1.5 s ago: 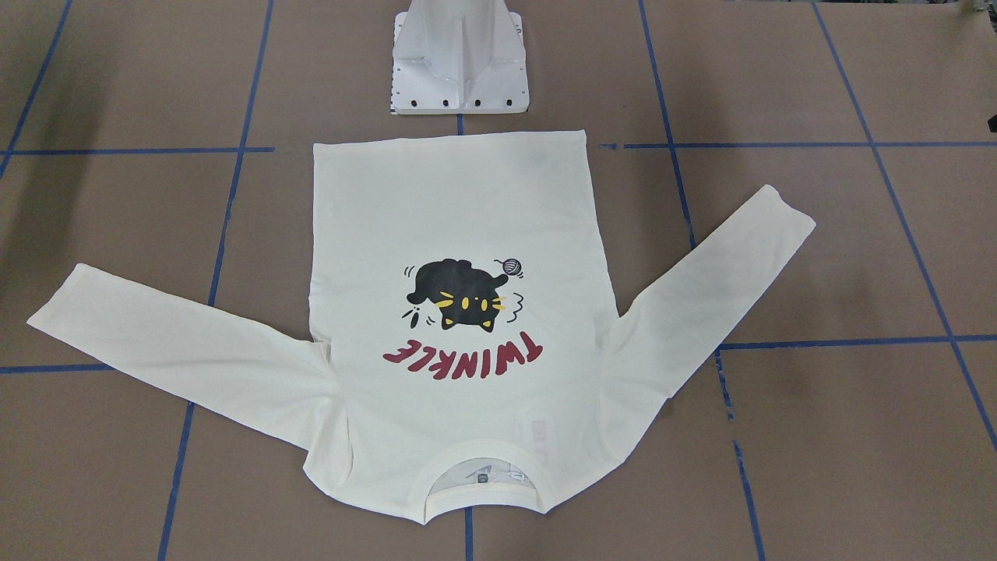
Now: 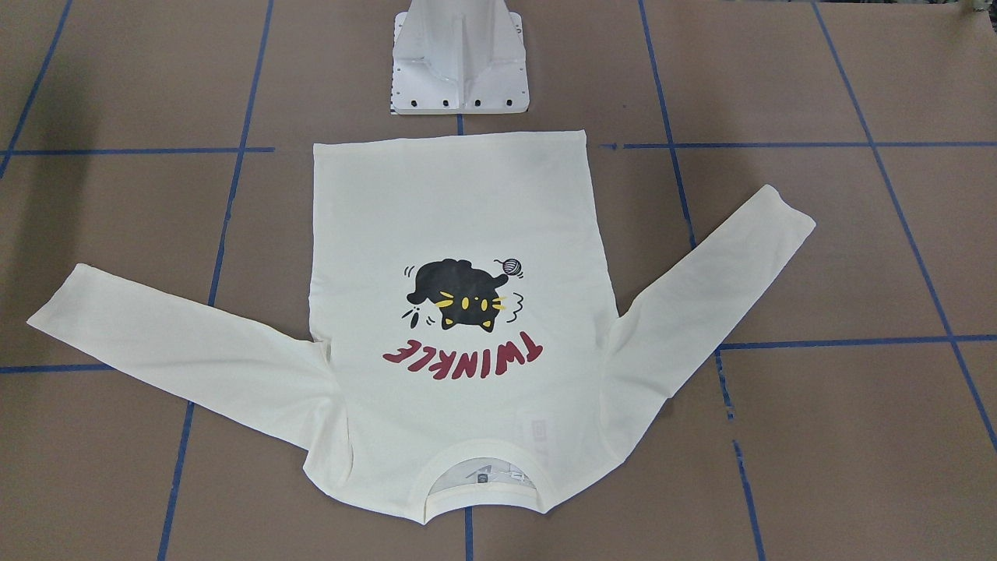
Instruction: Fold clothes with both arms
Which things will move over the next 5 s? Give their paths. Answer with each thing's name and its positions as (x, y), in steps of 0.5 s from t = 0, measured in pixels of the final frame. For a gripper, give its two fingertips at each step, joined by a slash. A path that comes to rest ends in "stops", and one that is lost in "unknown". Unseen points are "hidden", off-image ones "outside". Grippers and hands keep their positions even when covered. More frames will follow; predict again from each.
cream long-sleeve cat shirt: (456, 327) (456, 327) (456, 327) (456, 327) (456, 327) (457, 327) (457, 327) (458, 327) (462, 327) (474, 327) (488, 327)
robot's right gripper: outside outside outside (30, 296)/outside (58, 314)/(19, 321) (57, 318)/(21, 324) (54, 322)/(36, 325) (62, 320)/(61, 320) (107, 317)/(106, 317) (241, 325)/(239, 325) (434, 328)/(433, 328)

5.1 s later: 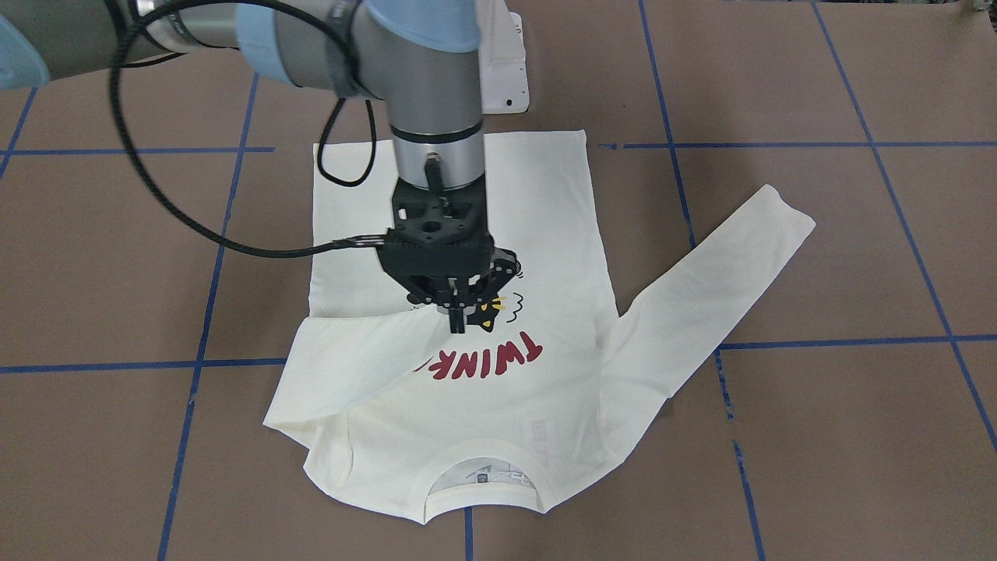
robot's left gripper: outside outside outside outside outside (991, 203)/(927, 170) (905, 194)/(849, 166) (825, 199)/(776, 176) (792, 202)/(749, 184) (784, 203)/(748, 188) (767, 199)/(765, 198)
robot's right gripper: (453, 329)/(452, 329) (556, 331)/(555, 331) (612, 316)/(610, 316) (656, 307)/(608, 303) (643, 316)/(569, 307) (498, 336)/(418, 336) (286, 330)/(204, 351) (123, 314)/(43, 346) (70, 289)/outside stops

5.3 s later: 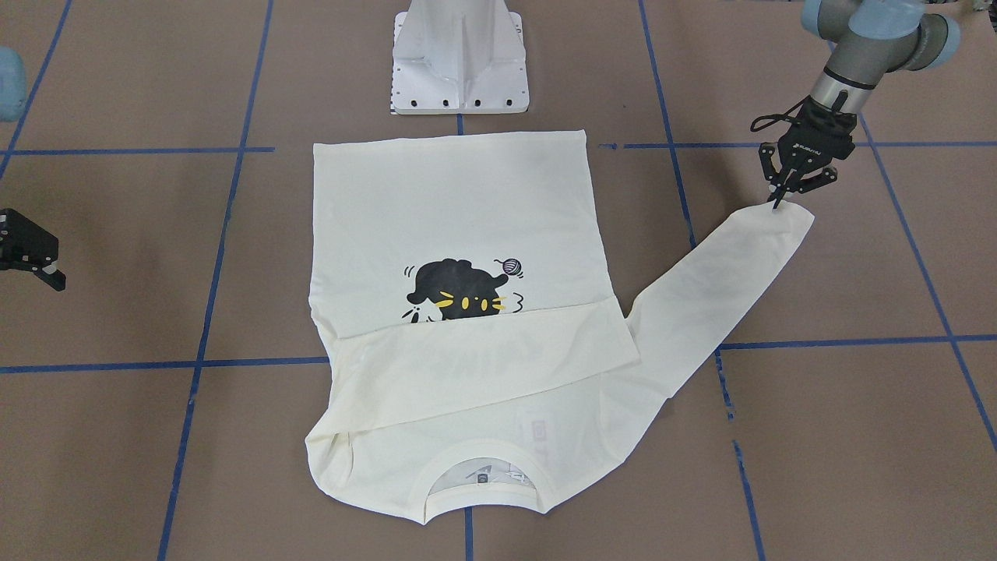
cream long-sleeve cat shirt: (495, 319) (487, 322) (479, 324) (473, 325) (467, 326) stops
robot's left gripper: (771, 208)/(769, 208) (752, 268)/(750, 267) (632, 320)/(630, 320) (468, 351)/(466, 350) (394, 322)/(392, 321) (369, 316)/(366, 315) (350, 312)/(326, 300) (444, 327)/(386, 299) (596, 295)/(536, 263) (678, 275)/(617, 244) (684, 272)/(624, 240)
robot's right gripper: (61, 286)/outside (50, 283)/outside (36, 283)/outside (24, 285)/outside (18, 286)/outside (18, 286)/outside (20, 287)/outside (74, 291)/outside (232, 301)/(157, 326) (368, 299)/(305, 311) (431, 325)/(382, 328)

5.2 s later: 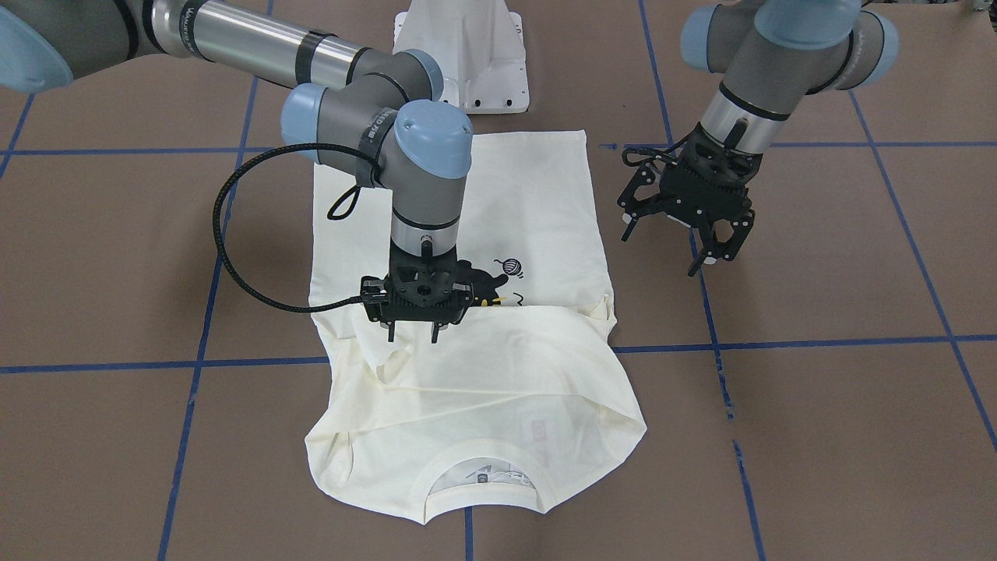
robot's left gripper: (687, 272)/(627, 240) (690, 271)/(630, 240) (692, 271)/(632, 240) (691, 269)/(631, 239) (687, 264)/(627, 233) (686, 261)/(625, 231) (686, 259)/(625, 229) (680, 250)/(619, 223) (623, 200)/(572, 185) (571, 155)/(531, 149) (584, 139)/(560, 137)
robot's right gripper: (432, 338)/(392, 337) (420, 362)/(383, 359) (413, 363)/(379, 362) (378, 367)/(378, 367) (347, 366)/(347, 366) (324, 374)/(324, 374) (342, 384)/(323, 389) (372, 349)/(307, 363) (343, 230)/(286, 235) (340, 145)/(293, 150) (326, 134)/(283, 139)

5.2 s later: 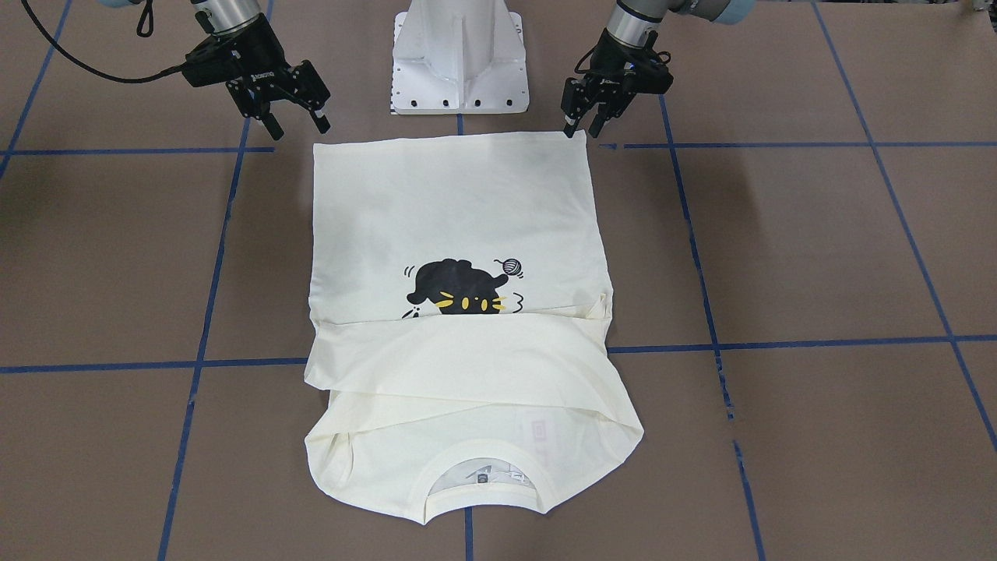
robot's left gripper: (591, 138)/(568, 137) (595, 139)/(572, 139) (591, 136)/(568, 137) (587, 137)/(566, 137) (577, 137)/(569, 137) (572, 136)/(572, 136) stops
robot's right gripper: (325, 133)/(282, 139) (326, 133)/(282, 139) (326, 133)/(283, 139) (327, 132)/(284, 138) (327, 132)/(284, 138) (327, 131)/(284, 137) (322, 136)/(287, 134) (319, 134)/(289, 130) (324, 142)/(301, 139) (326, 148)/(306, 145) (323, 149)/(310, 147)

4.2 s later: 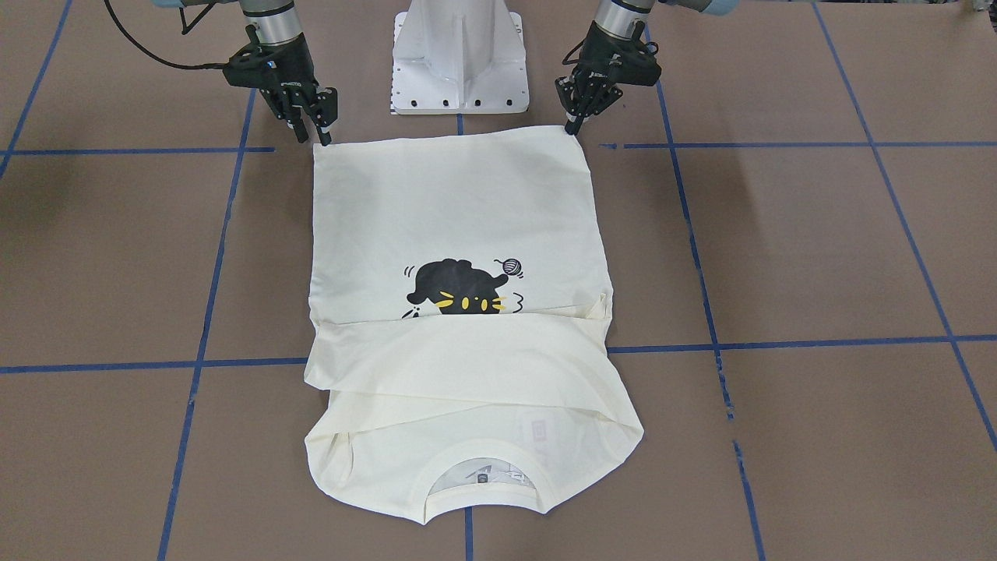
cream long-sleeve cat shirt: (461, 326) (461, 325) (461, 325) (461, 324) (461, 284) (460, 243) (460, 227) (462, 277) (464, 295) (466, 308) (466, 309)
robot's left gripper: (570, 135)/(569, 135) (569, 134)/(568, 134) (568, 132)/(568, 132) (568, 130)/(567, 130) (562, 87)/(561, 87) (581, 10)/(580, 10) (595, 52)/(594, 51) (614, 156)/(613, 156) (625, 247)/(624, 247) (622, 326)/(621, 326) (625, 340)/(624, 340)
robot's right gripper: (327, 146)/(305, 142) (324, 149)/(307, 146) (323, 148)/(315, 147) (321, 147)/(320, 147) (318, 100)/(318, 100) (301, 35)/(301, 35) (303, 61)/(303, 61) (285, 168)/(285, 168) (297, 281)/(296, 280) (312, 341)/(311, 341) (306, 352)/(302, 350)

